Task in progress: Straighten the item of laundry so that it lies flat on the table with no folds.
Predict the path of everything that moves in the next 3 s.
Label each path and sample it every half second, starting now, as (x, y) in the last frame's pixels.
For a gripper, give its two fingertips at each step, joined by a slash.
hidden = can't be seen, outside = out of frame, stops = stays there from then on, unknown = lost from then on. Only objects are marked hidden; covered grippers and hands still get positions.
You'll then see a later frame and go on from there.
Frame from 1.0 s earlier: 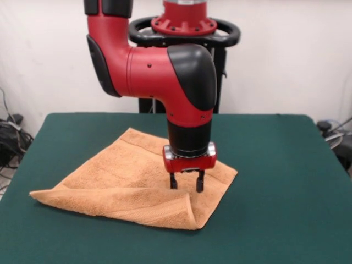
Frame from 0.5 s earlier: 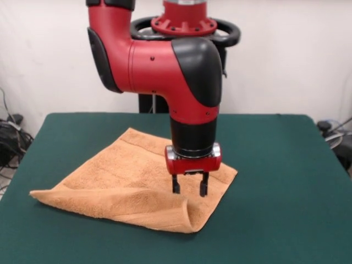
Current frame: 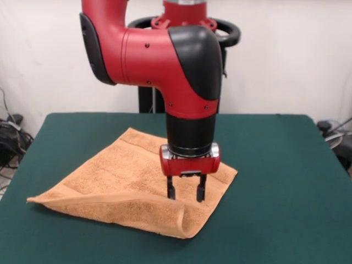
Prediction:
orange towel: (139, 186) (136, 196) stops
gripper: (201, 200)/(181, 202) (197, 211)/(177, 213) (196, 226)/(175, 228) (193, 220)/(173, 222) (177, 200)/(152, 201) (185, 161)/(159, 162) (183, 150)/(156, 151)

